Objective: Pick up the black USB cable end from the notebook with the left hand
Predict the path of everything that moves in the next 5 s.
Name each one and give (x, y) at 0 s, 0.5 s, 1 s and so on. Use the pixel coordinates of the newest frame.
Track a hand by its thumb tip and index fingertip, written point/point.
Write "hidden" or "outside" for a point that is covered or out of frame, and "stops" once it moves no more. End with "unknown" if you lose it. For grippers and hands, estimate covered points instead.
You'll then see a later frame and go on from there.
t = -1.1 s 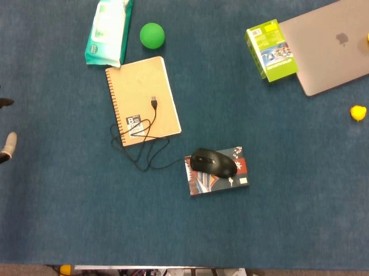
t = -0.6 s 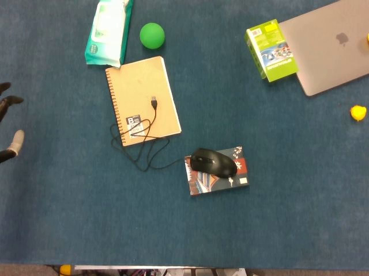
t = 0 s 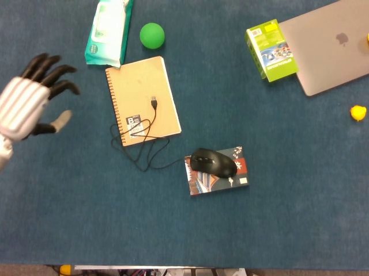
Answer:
black USB cable end: (154, 103) (154, 103) (154, 103) (154, 103) (154, 103) (154, 103) (151, 104) (148, 106) (147, 107) (146, 103) (143, 108)
five-fingered robot hand: (68, 113)/(78, 93) (109, 110)/(123, 95) (129, 113)/(148, 102) (137, 110)/(155, 101) (145, 108)/(162, 100) (146, 108)/(160, 100) (144, 108)/(155, 102) (142, 109)/(150, 104) (142, 109)/(149, 105) (142, 106)/(148, 101) (140, 112)/(146, 106)

